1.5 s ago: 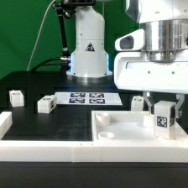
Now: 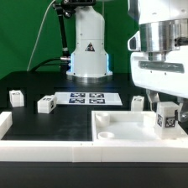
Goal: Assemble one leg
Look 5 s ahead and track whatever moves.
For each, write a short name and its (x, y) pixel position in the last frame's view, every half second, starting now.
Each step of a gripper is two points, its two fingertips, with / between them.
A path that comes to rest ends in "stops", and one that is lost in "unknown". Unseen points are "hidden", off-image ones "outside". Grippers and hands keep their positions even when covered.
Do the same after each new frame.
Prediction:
gripper: (158, 112)/(181, 119) (153, 114)/(186, 117) (150, 115)/(185, 114) (159, 115)/(175, 115) (157, 115)/(173, 116) (159, 113)/(169, 117) (163, 112)/(167, 116) (157, 110)/(174, 118) (151, 111)/(184, 116) (149, 113)/(185, 113) (153, 113)/(182, 113)

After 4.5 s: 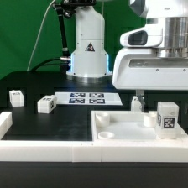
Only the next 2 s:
white table leg with tags: (167, 120) (168, 120) (163, 120) (154, 120) (150, 119)
white square tabletop: (137, 128) (137, 128) (132, 127) (124, 125) (122, 125)
gripper: (149, 113)/(185, 113) (153, 113)/(182, 113) (159, 112)/(175, 113) (145, 110)/(160, 114) (136, 108)/(165, 116)

